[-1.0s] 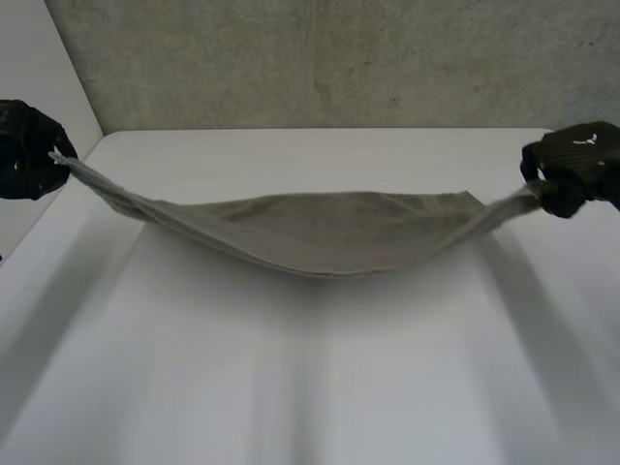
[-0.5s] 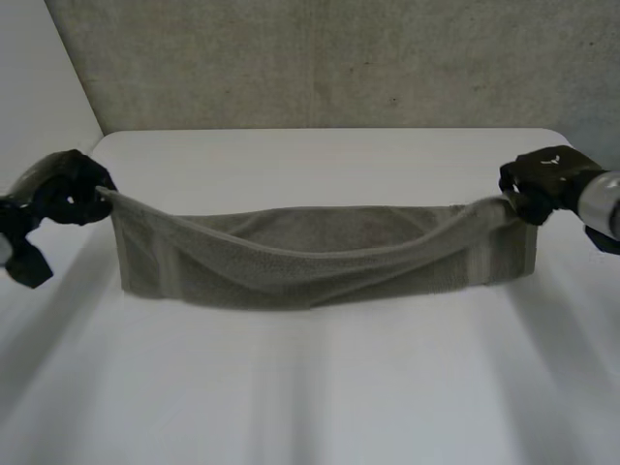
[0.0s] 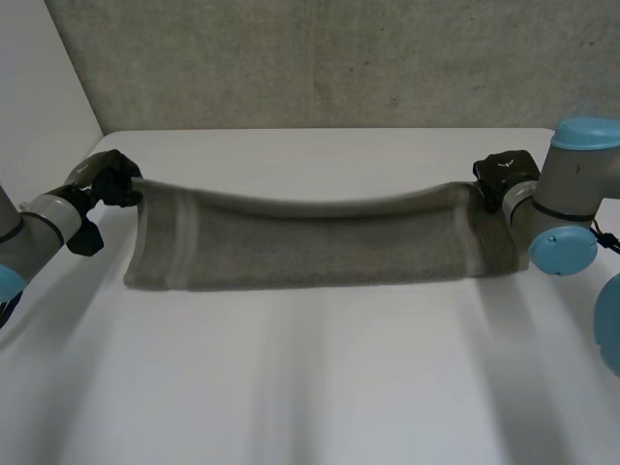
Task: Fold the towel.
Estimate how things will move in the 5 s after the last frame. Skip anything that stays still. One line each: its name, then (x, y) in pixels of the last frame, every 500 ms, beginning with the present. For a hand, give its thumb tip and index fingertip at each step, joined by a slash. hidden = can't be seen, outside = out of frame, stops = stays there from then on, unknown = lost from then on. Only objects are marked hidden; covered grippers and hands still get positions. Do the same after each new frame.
gray towel: (327, 241) (330, 245) (330, 245) (332, 245) (356, 250) (348, 259) (306, 268) (341, 279) (381, 294) (340, 302) (342, 302)
left hand: (139, 198)/(140, 179) (154, 202)/(147, 151) (134, 271)/(157, 214) (149, 281)/(160, 226) (148, 257)/(156, 197) (167, 242)/(173, 179) (202, 256)/(213, 193) (219, 265)/(232, 199) (226, 228)/(239, 154) (264, 227)/(274, 153) (326, 260)/(345, 186)
right hand: (488, 206)/(478, 185) (505, 184)/(503, 118) (500, 276)/(470, 213) (504, 272)/(485, 230) (519, 237)/(504, 211) (461, 232)/(437, 199) (390, 294)/(356, 248) (443, 317)/(416, 283) (477, 300)/(463, 254) (338, 341)/(314, 292) (400, 291)/(379, 204)

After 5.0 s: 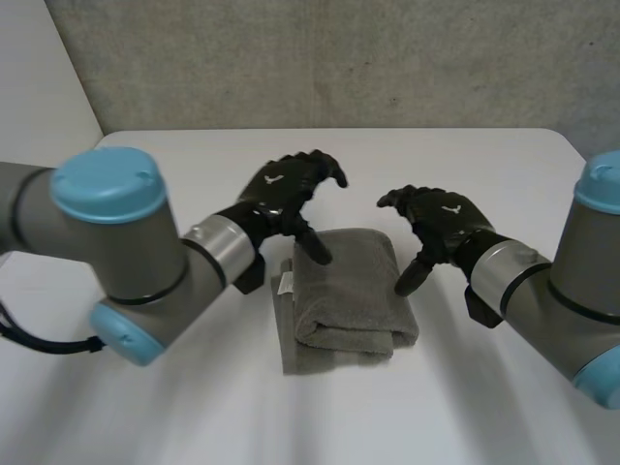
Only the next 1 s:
gray towel: (342, 302) (342, 302) (327, 306)
left hand: (326, 260)/(345, 186) (323, 324)/(327, 262) (288, 346)/(293, 282)
right hand: (400, 291)/(379, 204) (388, 320)/(370, 244) (355, 336)/(325, 261)

